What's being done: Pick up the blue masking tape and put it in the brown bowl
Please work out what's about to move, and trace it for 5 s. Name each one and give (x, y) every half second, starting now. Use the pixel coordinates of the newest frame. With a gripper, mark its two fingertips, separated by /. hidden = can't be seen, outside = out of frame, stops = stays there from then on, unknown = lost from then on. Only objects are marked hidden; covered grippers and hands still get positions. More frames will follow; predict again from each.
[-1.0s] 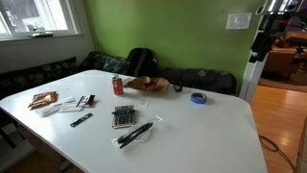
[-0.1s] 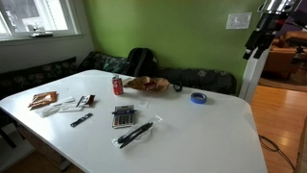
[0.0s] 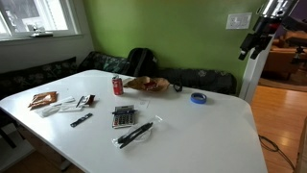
blue masking tape roll: (199, 98) (199, 98) (199, 98) (199, 98) (199, 98) (199, 98) (199, 98) (199, 98) (199, 98) (198, 95) (186, 87)
gripper: (252, 59)/(241, 60) (245, 75)/(233, 79) (241, 79)/(229, 82) (230, 79)/(221, 85) (215, 82)/(208, 90) (208, 87)/(205, 95) (206, 93)/(205, 101) (201, 98)/(202, 105) (200, 101)/(201, 104) (198, 99)/(198, 100) (187, 91)/(187, 92)

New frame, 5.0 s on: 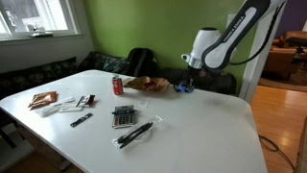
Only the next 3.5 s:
blue masking tape roll: (186, 87) (168, 78) (163, 79) (159, 81) (157, 83) (159, 86) stops
gripper: (187, 91)/(187, 92) (166, 81)/(166, 82) (154, 77)/(153, 79) (150, 76)/(149, 78) (156, 80)/(155, 82) (158, 87)/(157, 88) (154, 85)/(153, 86) (154, 85)/(152, 86)

